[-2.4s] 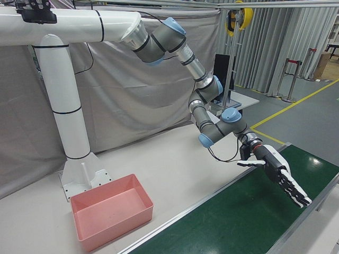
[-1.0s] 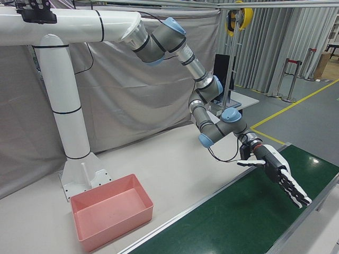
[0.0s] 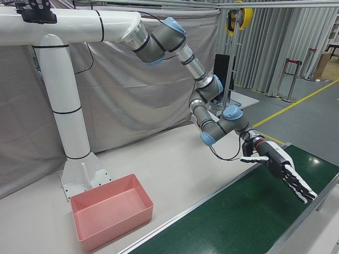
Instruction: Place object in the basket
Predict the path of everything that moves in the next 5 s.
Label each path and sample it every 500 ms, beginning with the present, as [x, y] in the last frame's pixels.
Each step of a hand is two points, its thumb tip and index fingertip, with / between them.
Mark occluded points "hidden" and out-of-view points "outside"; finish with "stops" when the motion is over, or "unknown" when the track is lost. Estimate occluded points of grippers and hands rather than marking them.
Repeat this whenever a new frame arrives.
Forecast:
five-fingered robot hand: [240, 159]/[317, 196] [240, 159]/[317, 196] [240, 159]/[317, 195] [240, 159]/[317, 195] [240, 159]/[317, 196] [239, 159]/[316, 196] [239, 162]/[315, 197] [236, 166]/[311, 204] [232, 170]/[307, 211] [229, 173]/[304, 217] [228, 173]/[304, 217]

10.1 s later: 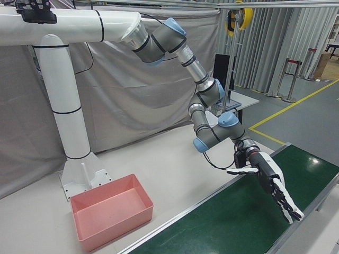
yellow-capped drink bottle: hidden hidden hidden [141, 252] [147, 251] [155, 249] [164, 247] [171, 245] [178, 243] [186, 241] [190, 240]
five-fingered robot hand: [227, 171]/[304, 217] [226, 171]/[304, 217] [226, 171]/[304, 217] [218, 169]/[291, 219] [203, 175]/[270, 227] [187, 185]/[246, 238] [170, 195]/[222, 249] [166, 203]/[216, 253] [170, 210]/[219, 253] [172, 213]/[219, 253] [169, 213]/[209, 253]

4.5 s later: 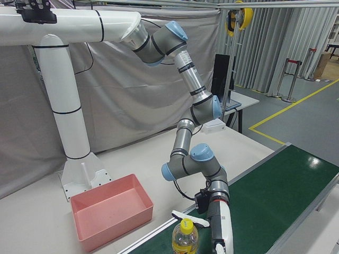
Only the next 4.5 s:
yellow-capped drink bottle: [185, 241] [190, 240] [189, 233] [183, 219] [176, 205] [167, 192] [151, 184] [124, 184] [100, 188] [90, 197]
five-fingered robot hand: [172, 213]/[220, 253] [169, 213]/[209, 253] [166, 210]/[198, 247] [163, 203]/[185, 233] [160, 196]/[172, 219] [155, 183]/[160, 205] [143, 172]/[142, 196] [117, 171]/[113, 194] [98, 173]/[88, 196] [96, 178]/[77, 204]

